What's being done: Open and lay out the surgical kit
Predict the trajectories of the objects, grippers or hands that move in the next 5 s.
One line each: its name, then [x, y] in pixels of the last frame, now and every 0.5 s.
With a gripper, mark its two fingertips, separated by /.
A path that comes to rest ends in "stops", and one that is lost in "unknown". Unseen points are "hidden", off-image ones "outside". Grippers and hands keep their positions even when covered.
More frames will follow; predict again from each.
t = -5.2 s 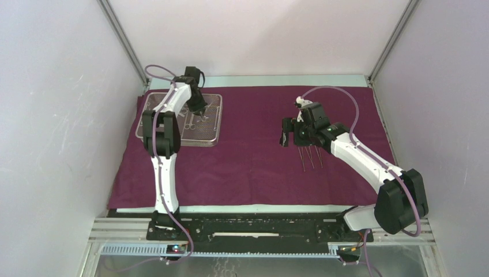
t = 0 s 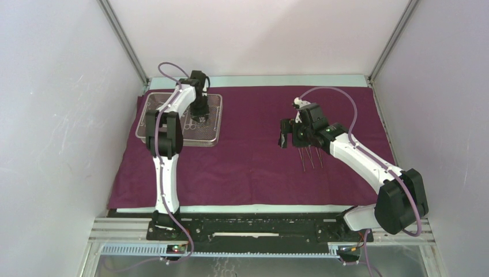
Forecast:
left gripper: [195, 122]/[207, 121] [195, 123]/[207, 123] [196, 123]/[206, 122] [199, 120]/[206, 119] [198, 112]/[207, 110] [198, 112]/[208, 110] [199, 115]/[209, 112] [200, 115]/[204, 114] [199, 114]/[203, 113] stops
right gripper: [279, 145]/[284, 148] [279, 145]/[284, 148] [273, 143]/[279, 146] [262, 139]/[269, 142] [252, 133]/[259, 137] [249, 132]/[256, 136] [249, 133]/[256, 136] [250, 133]/[257, 136] [251, 132]/[258, 135] [250, 130]/[257, 133] [234, 123]/[241, 127]

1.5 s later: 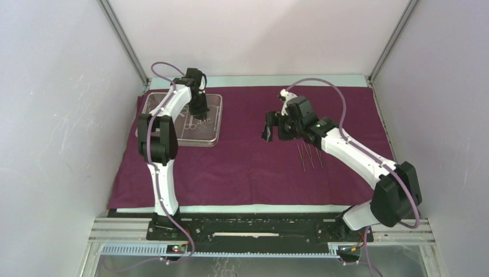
steel ring-handled forceps: [202, 119] [202, 117] [203, 117] [203, 117] [203, 117] [202, 117] [201, 117] [201, 117] [202, 118] [202, 118] [205, 130]
left gripper: [199, 120]/[206, 119] [198, 112]/[207, 110] [198, 112]/[208, 110] [199, 115]/[209, 112] [200, 115]/[204, 114] [199, 114]/[202, 113] [194, 110]/[198, 108] [198, 111]/[202, 109] [203, 112]/[207, 111] stops
right gripper: [262, 138]/[269, 142] [252, 133]/[259, 136] [249, 132]/[256, 136] [249, 133]/[256, 136] [250, 133]/[257, 136] [251, 132]/[258, 135] [249, 130]/[257, 133] [234, 123]/[241, 127] [214, 116]/[220, 121] stops

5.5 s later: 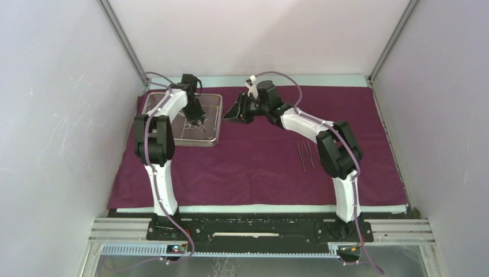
right gripper: [223, 117]/[228, 121] [228, 114]/[233, 117] [231, 115]/[236, 119] [229, 116]/[234, 119] [224, 116]/[228, 119] [220, 121]/[225, 123] [230, 121]/[235, 123] [235, 120]/[239, 122] stops

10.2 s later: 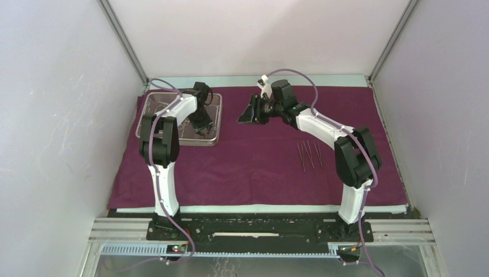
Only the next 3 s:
left gripper: [199, 133]/[211, 129] [199, 133]/[211, 129] [199, 133]/[210, 129] [201, 132]/[209, 128] [201, 127]/[208, 124] [200, 122]/[210, 118] [206, 123]/[211, 120]
right gripper: [238, 121]/[242, 123] [237, 121]/[241, 123] [235, 120]/[240, 122] [230, 119]/[235, 121] [226, 118]/[230, 121] stops

